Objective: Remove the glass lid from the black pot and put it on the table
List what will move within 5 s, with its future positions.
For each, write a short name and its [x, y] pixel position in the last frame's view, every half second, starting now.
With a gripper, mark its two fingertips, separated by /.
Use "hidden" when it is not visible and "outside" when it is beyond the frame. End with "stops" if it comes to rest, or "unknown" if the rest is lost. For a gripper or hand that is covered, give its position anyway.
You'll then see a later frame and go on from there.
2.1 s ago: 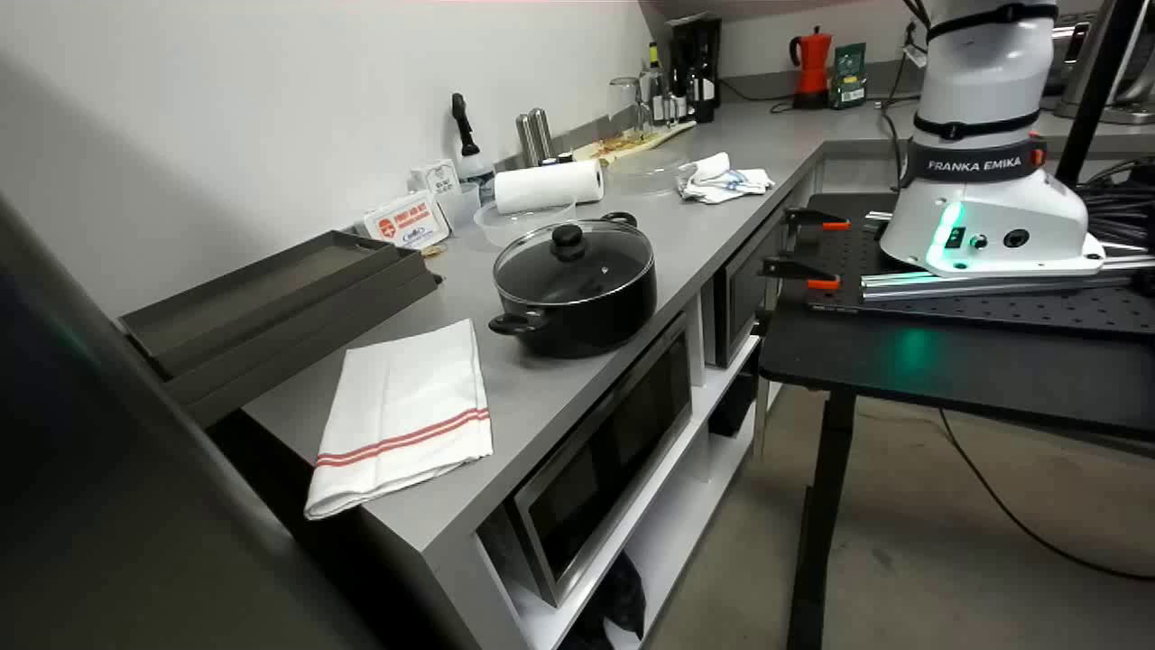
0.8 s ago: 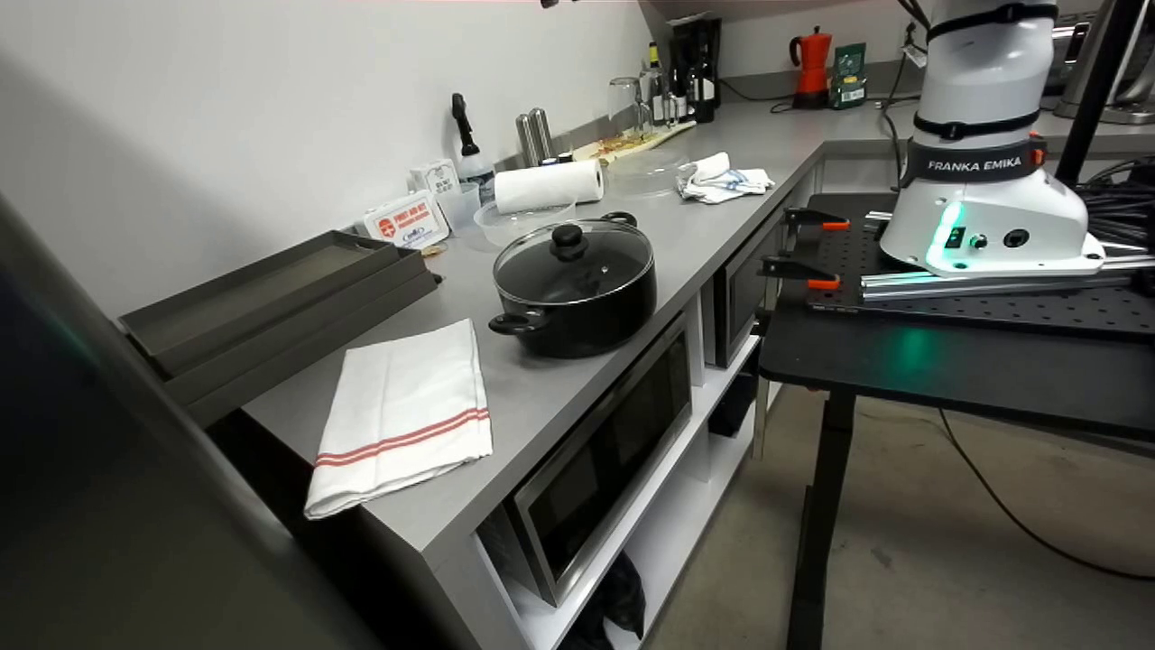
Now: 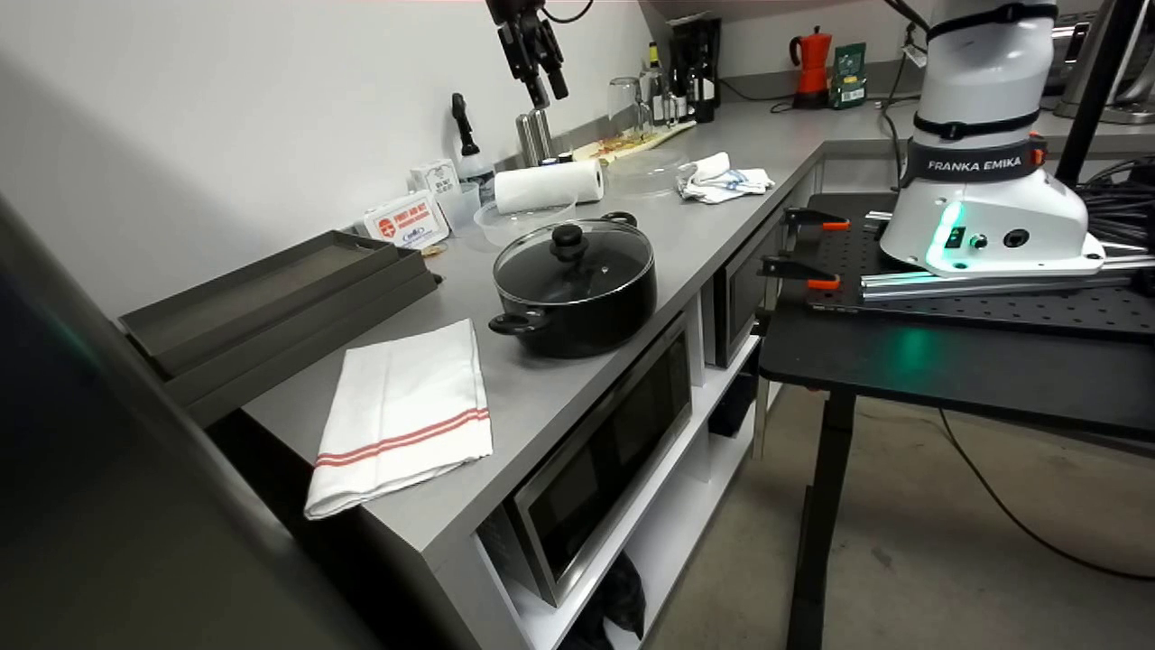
gripper: [562, 99]/[545, 110] [565, 139]/[553, 156] [561, 168]/[557, 188] [560, 180]/[559, 201] [564, 203]/[567, 224] [572, 224]/[578, 246] [569, 229]/[577, 252] [568, 232]/[575, 253] [563, 234]/[567, 247] [562, 235]/[566, 247] [553, 227]/[556, 240]

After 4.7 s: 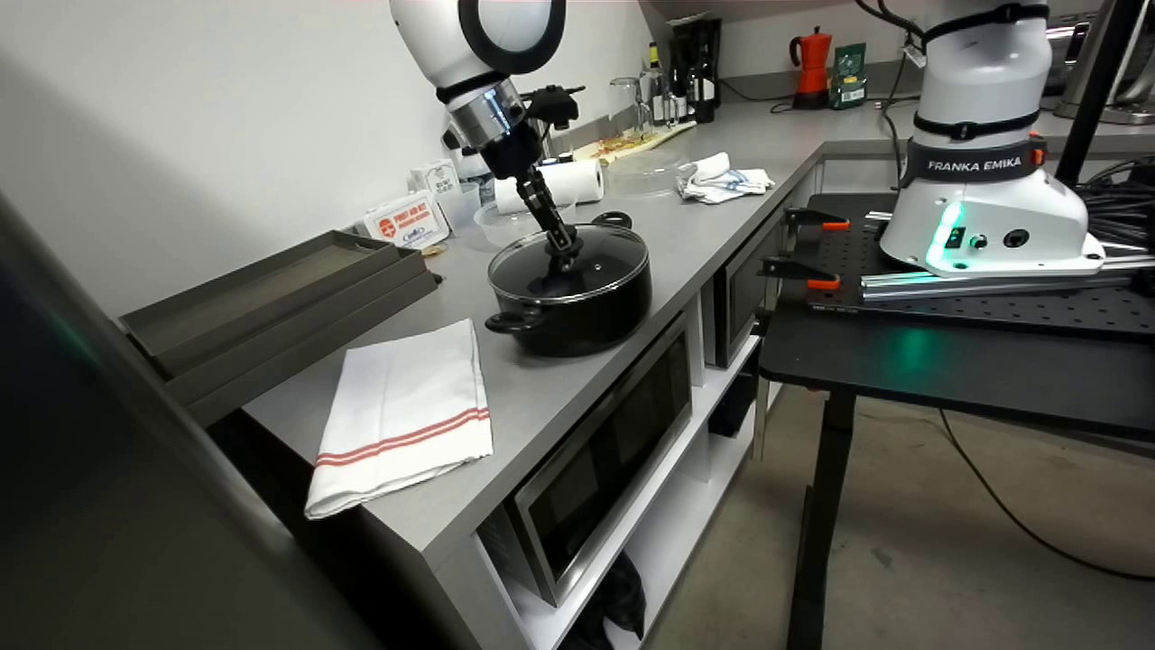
glass lid with black knob: [567, 262] [550, 241] [520, 195] [508, 149] [522, 143] [543, 149] [564, 154] [594, 147] [624, 138] [648, 138] [666, 149]
gripper: [560, 234]/[564, 247] [543, 214]/[546, 226] [520, 168]/[518, 180] [513, 125]/[503, 134] [529, 122]/[515, 128] [552, 123]/[536, 126] [576, 137]/[559, 138] [607, 139]/[588, 137] [640, 123]/[621, 120] [664, 122]/[644, 119] [682, 136]/[662, 134]

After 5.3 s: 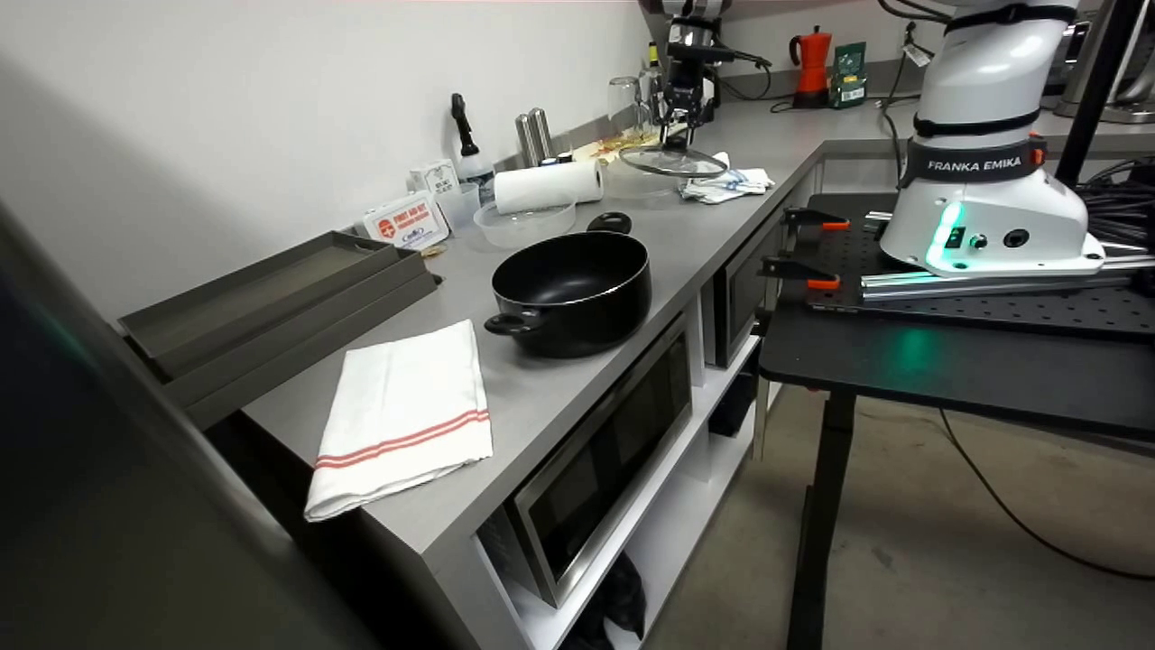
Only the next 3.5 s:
glass lid with black knob: [673, 159] [683, 164] [681, 172] [682, 183] [680, 192] [679, 201] stops
gripper: [687, 147]/[666, 146] [698, 152]/[677, 151] [693, 156]/[672, 158] [693, 167]/[672, 171] [689, 176]/[668, 181] [688, 181]/[667, 186] [693, 174]/[659, 183] [694, 170]/[655, 180]

